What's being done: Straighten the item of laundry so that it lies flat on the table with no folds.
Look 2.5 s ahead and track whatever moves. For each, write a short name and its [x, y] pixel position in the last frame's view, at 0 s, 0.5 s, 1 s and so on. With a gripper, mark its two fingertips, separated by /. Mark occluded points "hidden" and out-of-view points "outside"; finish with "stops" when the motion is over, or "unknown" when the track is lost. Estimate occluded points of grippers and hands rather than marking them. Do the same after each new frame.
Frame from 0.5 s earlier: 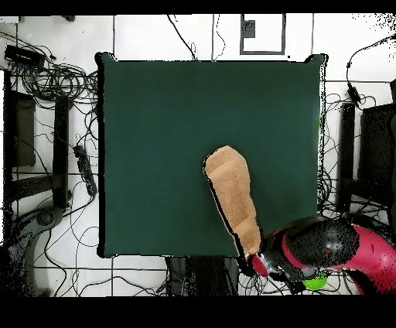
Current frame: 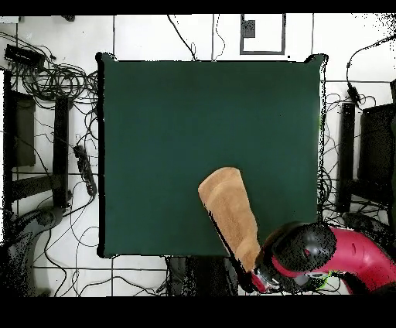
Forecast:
tan towel: [231, 213] [230, 222] [232, 227] [233, 230] [234, 235] [235, 237]
gripper: [253, 284]/[253, 284] [254, 293]/[254, 293] [250, 305]/[260, 298] [250, 307]/[261, 300] [258, 305]/[258, 305] [258, 307]/[258, 307]

